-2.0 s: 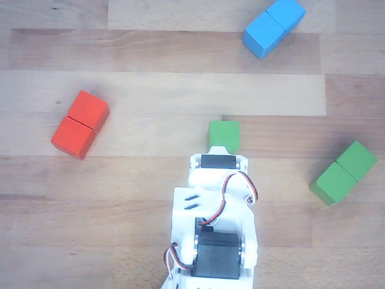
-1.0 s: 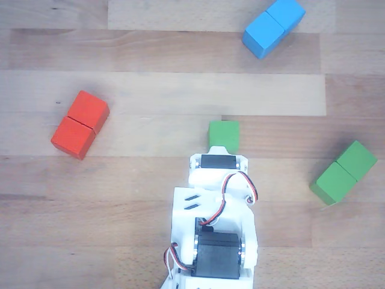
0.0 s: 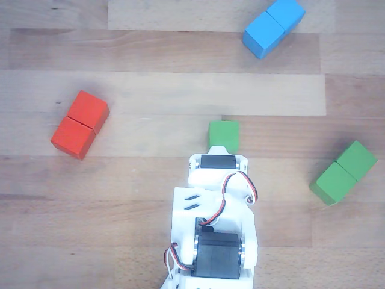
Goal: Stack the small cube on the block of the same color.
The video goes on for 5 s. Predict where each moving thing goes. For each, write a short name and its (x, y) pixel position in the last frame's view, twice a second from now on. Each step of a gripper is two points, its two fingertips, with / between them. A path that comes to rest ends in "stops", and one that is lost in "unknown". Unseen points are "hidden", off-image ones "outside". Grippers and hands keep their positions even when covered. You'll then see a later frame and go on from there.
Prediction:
white gripper: (218, 148)/(218, 155) (218, 145)/(218, 153) (219, 133)/(220, 142) (222, 122)/(223, 142) (229, 116)/(227, 151) (229, 114)/(227, 152) (229, 114)/(227, 152) (228, 117)/(226, 155) (227, 117)/(224, 154) (226, 117)/(224, 151) (225, 123)/(224, 150)

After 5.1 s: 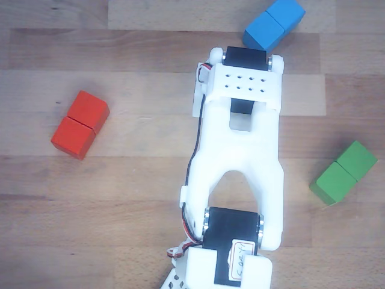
white gripper: (225, 124)/(224, 150) (246, 118)/(241, 144) (304, 120)/(290, 144) (351, 141)/(331, 161) (365, 155)/(345, 173) (367, 156)/(346, 175) (372, 147)/(344, 172) (314, 111)/(297, 141) (249, 84)/(244, 113) (218, 111)/(218, 126) (213, 146)/(213, 154)

